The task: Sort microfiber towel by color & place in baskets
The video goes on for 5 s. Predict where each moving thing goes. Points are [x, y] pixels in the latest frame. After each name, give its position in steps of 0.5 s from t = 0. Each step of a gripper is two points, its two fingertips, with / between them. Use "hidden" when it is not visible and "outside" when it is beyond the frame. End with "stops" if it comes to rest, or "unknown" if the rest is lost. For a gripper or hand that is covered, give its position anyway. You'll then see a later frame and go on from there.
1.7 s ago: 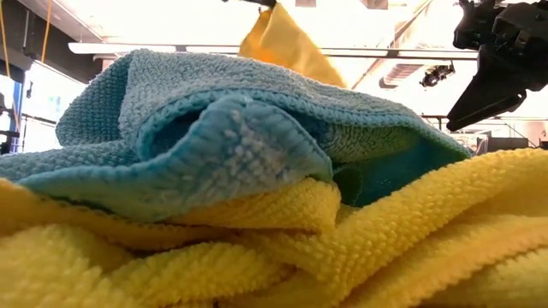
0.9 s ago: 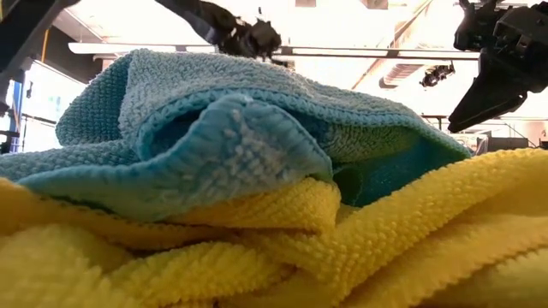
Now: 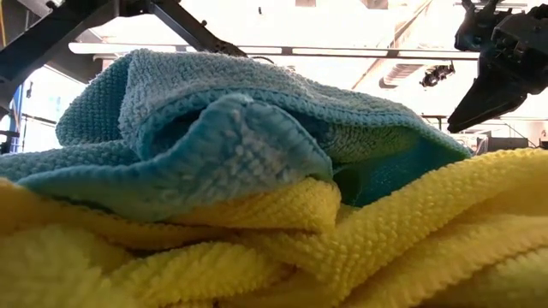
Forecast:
robot's left gripper: [281, 163]/[286, 163] [277, 133]/[282, 132] [292, 124]/[297, 122] [282, 156]/[288, 156] [281, 156]/[287, 155] [291, 103]/[296, 101] [274, 108]/[276, 107] [233, 110]/[234, 106] [207, 116]/[207, 112] stops
robot's right gripper: [450, 124]/[450, 131] [450, 125]/[450, 131] [450, 125]/[450, 131] [450, 125]/[450, 131] [450, 125]/[450, 131] [450, 125]/[450, 131] [443, 120]/[447, 129] [526, 132]/[532, 147] outside outside outside

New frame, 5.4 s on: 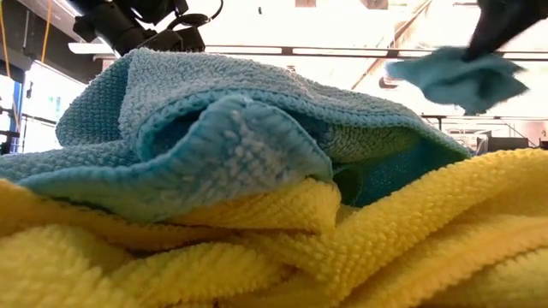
blue microfiber towel: [462, 79] [437, 101] [438, 151] hidden hidden hidden hidden hidden hidden hidden hidden
robot's left gripper: [209, 114]/[210, 109] [210, 113]/[211, 109] [207, 116]/[207, 111] [207, 116]/[207, 111] [207, 116]/[207, 111] [207, 122]/[209, 118] [230, 96]/[233, 90] [271, 151]/[275, 150] [272, 196]/[272, 197] [319, 73]/[319, 73] [342, 29]/[342, 29]
robot's right gripper: [473, 68]/[473, 69] [440, 88]/[440, 88] [430, 149]/[431, 149] [420, 178]/[432, 178] [417, 137]/[434, 135] [435, 81]/[450, 85] [472, 106]/[478, 121] [466, 130]/[473, 141] [436, 109]/[444, 121] [365, 57]/[366, 66] [327, 62]/[326, 71]

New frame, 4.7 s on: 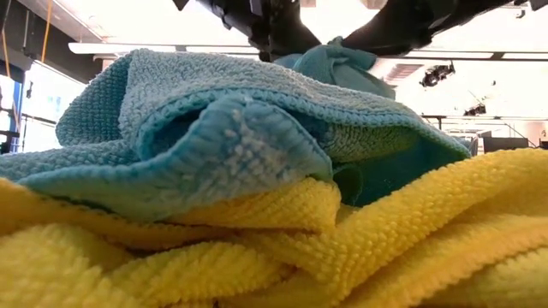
blue microfiber towel: [336, 87] [349, 79] [364, 80] [386, 93] hidden hidden [428, 156] [421, 134] [425, 121] [430, 154] [431, 142]
robot's left gripper: [331, 52]/[331, 52] [346, 19]/[346, 19] [315, 38]/[317, 34] [245, 70]/[245, 68] [208, 62]/[209, 58] [203, 61]/[203, 57] stops
robot's right gripper: [344, 44]/[344, 53] [317, 64]/[318, 71] [329, 78]/[330, 79] [365, 70]/[365, 70] [377, 129]/[377, 129] [378, 183]/[380, 183] [374, 175]/[385, 176] [381, 137]/[393, 137] [400, 114]/[415, 116] [408, 179]/[421, 180] [401, 126]/[412, 127]

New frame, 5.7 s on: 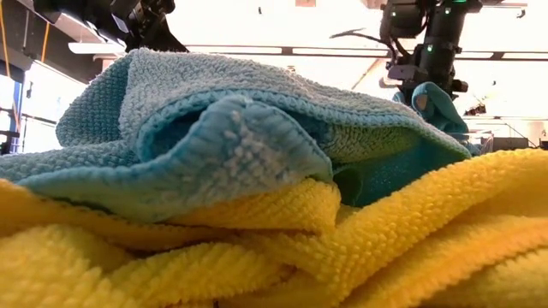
blue microfiber towel: [433, 125] [433, 115] [428, 144] [428, 145] [426, 152] stops
blue microfiber towel: [230, 137] [230, 137] [230, 137] [230, 137] [230, 137] [230, 137] [230, 137] [231, 137] [236, 131] [248, 105] [280, 106]
yellow microfiber towel: [283, 243] [283, 243] [283, 243] [283, 243] [283, 243] [283, 243] [283, 243] [283, 243] [282, 239] [281, 228] [279, 225]
robot's left gripper: [203, 61]/[203, 57] [203, 61]/[203, 57] [203, 61]/[203, 57] [204, 61]/[204, 56] [205, 59]/[205, 55] [205, 60]/[206, 55] [227, 57]/[226, 52] [239, 64]/[236, 55] [217, 149]/[213, 146] [243, 21]/[243, 21] outside
robot's right gripper: [408, 125]/[425, 128] [405, 97]/[423, 104] [412, 98]/[433, 106] [418, 148]/[436, 150] [416, 172]/[432, 173] [412, 115]/[428, 122] [431, 94]/[445, 104] [443, 79]/[455, 94] [451, 75]/[458, 96] [411, 87]/[413, 104] outside/[314, 15]

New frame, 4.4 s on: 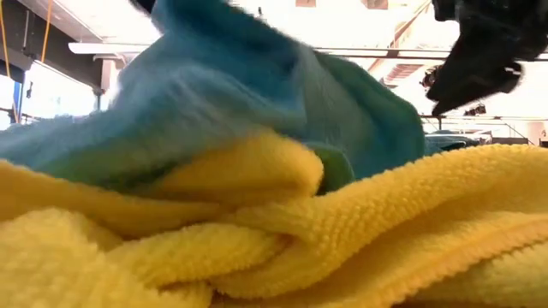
blue microfiber towel: [240, 108] [281, 96] [277, 145] [276, 164] [281, 170] [310, 175] [364, 129] [409, 84] [434, 85] [426, 99] [419, 123]
robot's left gripper: [229, 65]/[229, 65] outside outside outside [240, 27]/[240, 27] [193, 28]/[193, 28] [162, 43]/[162, 43] [156, 43]/[156, 43] stops
robot's right gripper: [431, 100]/[436, 116] outside/[325, 18] [288, 27]/[293, 48] [309, 89]/[312, 105] [281, 203]/[286, 198] [306, 224]/[306, 224] [369, 103]/[369, 103] [417, 42]/[417, 42] [446, 55]/[446, 55] [427, 71]/[427, 71] [409, 115]/[409, 115]

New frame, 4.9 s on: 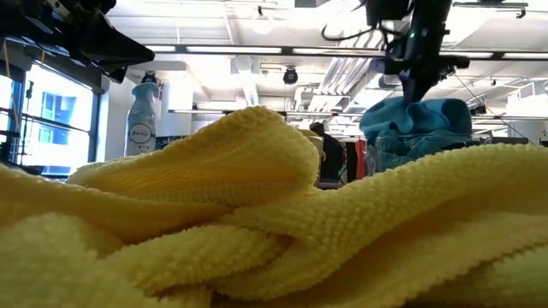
blue microfiber towel: [418, 120] [421, 137] [423, 134] [426, 127] [425, 127] [428, 132] stops
robot's left gripper: [156, 44]/[156, 44] [154, 48]/[154, 48] [155, 48]/[155, 48] [154, 51]/[154, 51] [154, 51]/[154, 51] [154, 52]/[154, 52] [156, 56]/[156, 56] [187, 29]/[187, 29] outside outside [308, 147]/[289, 135]
robot's right gripper: [410, 108]/[410, 108] [411, 166]/[411, 166] [408, 174]/[414, 175] [416, 121]/[425, 120] [376, 127]/[385, 128] [389, 176]/[398, 175] [390, 138]/[400, 139] [402, 106]/[411, 109] [410, 102]/[418, 105] [427, 101]/[435, 103] [431, 96]/[438, 99]

